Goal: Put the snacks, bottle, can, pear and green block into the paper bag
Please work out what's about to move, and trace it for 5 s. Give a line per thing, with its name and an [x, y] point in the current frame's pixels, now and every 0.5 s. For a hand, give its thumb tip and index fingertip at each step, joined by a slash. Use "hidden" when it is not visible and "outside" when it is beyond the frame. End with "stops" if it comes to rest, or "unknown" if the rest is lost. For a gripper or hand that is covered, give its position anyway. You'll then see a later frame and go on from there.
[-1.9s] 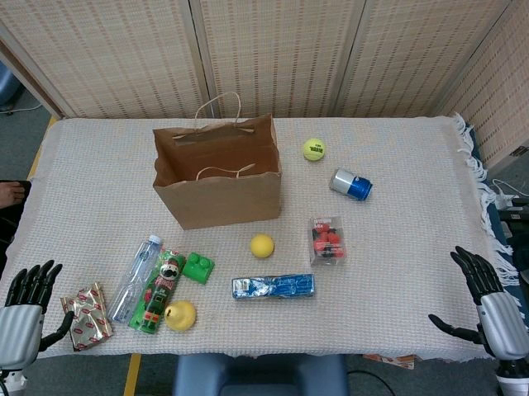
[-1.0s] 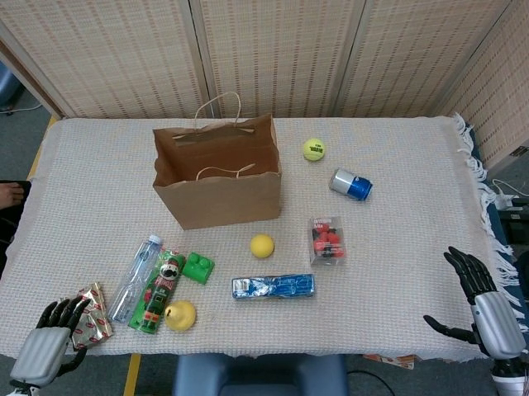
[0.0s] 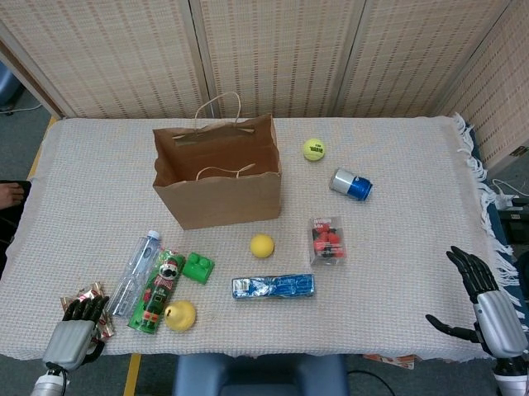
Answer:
gold and red snack packet: [87, 314] [74, 308] [61, 300] [56, 265] [68, 216] [121, 153] [190, 150] hidden hidden hidden hidden
left robot hand: [102, 341]/[108, 297] [88, 332]/[94, 293] [80, 318]/[81, 293] [71, 282]/[69, 258] [78, 231]/[75, 210] [128, 165]/[127, 144] [198, 162]/[200, 141] [228, 170]/[225, 124] [177, 204]/[174, 157] [109, 247]/[114, 205] [114, 281]/[127, 261]
right robot hand: [426, 316]/[446, 252] [424, 317]/[443, 253] [423, 318]/[441, 255] [423, 319]/[441, 255] [422, 320]/[439, 256] [420, 319]/[435, 255] [420, 319]/[435, 255] [421, 319]/[435, 254] [420, 320]/[434, 256] [418, 321]/[431, 257] [414, 322]/[426, 257]

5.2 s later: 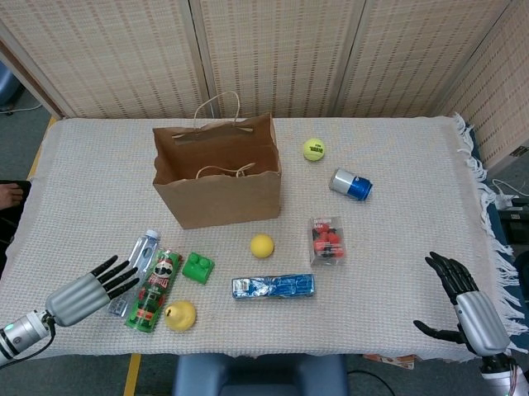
clear plastic bottle: [134, 275] [132, 272] [131, 273] [130, 274] [130, 277] [131, 277] [134, 275] [129, 269] [104, 228] [109, 172] [165, 157]
left robot hand: [124, 290]/[139, 280] [147, 293]/[164, 279] [138, 277]/[156, 264] [125, 269]/[142, 257] [126, 278]/[144, 266] [125, 289]/[143, 278] [128, 295]/[148, 285] [120, 291]/[141, 284] [97, 257]/[121, 239] [105, 213]/[132, 178] [158, 200]/[185, 158]

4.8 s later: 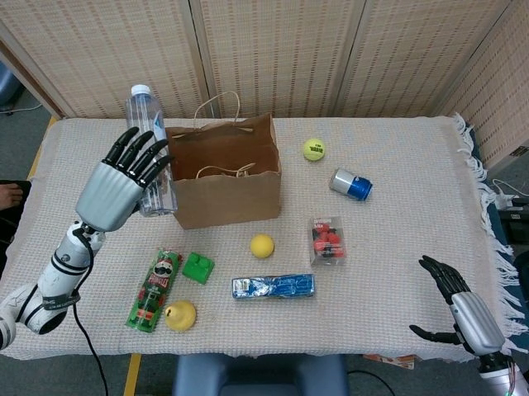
clear plastic bottle: [151, 153] [193, 166] [221, 174] [241, 158] [251, 161] stops
left robot hand: [145, 198]/[172, 157] [184, 204]/[211, 161] [214, 206]/[238, 165] [238, 189]/[255, 140] [185, 186]/[196, 139] [128, 224]/[144, 191] [134, 296]/[156, 284] [161, 309]/[185, 298] [167, 292]/[192, 280] [166, 289]/[192, 272] [160, 283]/[187, 266]

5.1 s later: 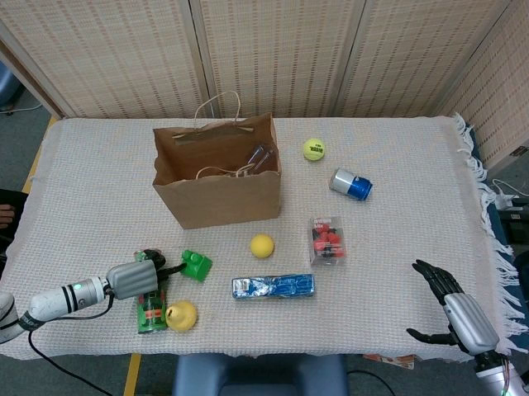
green chips can: [150, 291] [143, 291] [145, 290] [145, 290] [145, 291] [140, 302] [140, 296] [126, 232] [97, 186] [69, 156] [84, 131]
yellow pear: [181, 315] [184, 310] [188, 309] [188, 309] [189, 308] stops
left robot hand: [159, 282]/[186, 265] [132, 262]/[145, 248] [131, 261]/[143, 247] [136, 275]/[157, 262] [127, 278]/[146, 264] [130, 287]/[150, 274] [131, 281]/[149, 266] [105, 232]/[122, 214] [66, 195]/[82, 173] [37, 181]/[36, 149] [51, 166]/[40, 127]

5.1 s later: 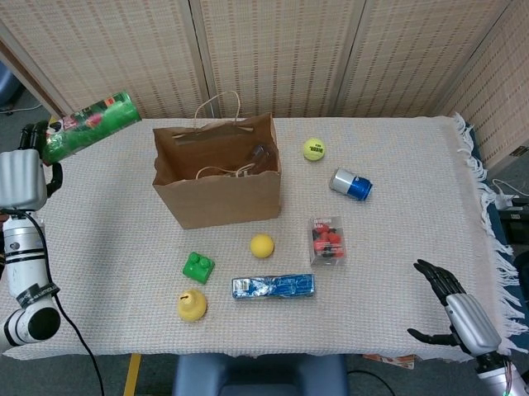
green chips can: [89, 128] [151, 133] [185, 145] [184, 165] [182, 171] stops
yellow pear: [192, 305] [192, 305] [192, 305] [192, 305] [192, 305] [192, 305] [192, 305] [192, 305] [191, 303] [170, 283] [101, 192]
left robot hand: [56, 163]/[45, 124] [110, 161]/[111, 121] [144, 169]/[153, 125] [138, 172]/[148, 128] [109, 214]/[125, 178] [125, 296]/[152, 263] [159, 325]/[193, 295] [170, 328]/[204, 299] [180, 318]/[204, 296] [163, 297]/[182, 273] [104, 209]/[103, 176]

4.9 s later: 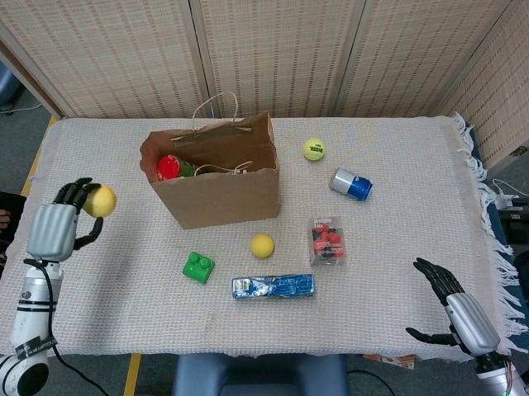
yellow pear: [98, 200] [132, 150] [199, 161] [215, 166] hidden hidden hidden hidden hidden hidden hidden
green toy block: [198, 267] [198, 267] [198, 267] [198, 267] [198, 267] [199, 267] [199, 268] [198, 269] [194, 268] [147, 243] [97, 174]
left robot hand: [100, 218]/[100, 186] [136, 169]/[131, 133] [193, 177]/[197, 142] [176, 186]/[180, 148] [145, 232]/[156, 200] [149, 288]/[170, 258] [178, 289]/[204, 258] [198, 287]/[226, 257] [188, 281]/[207, 257] [145, 257]/[157, 227] [110, 189]/[97, 153]

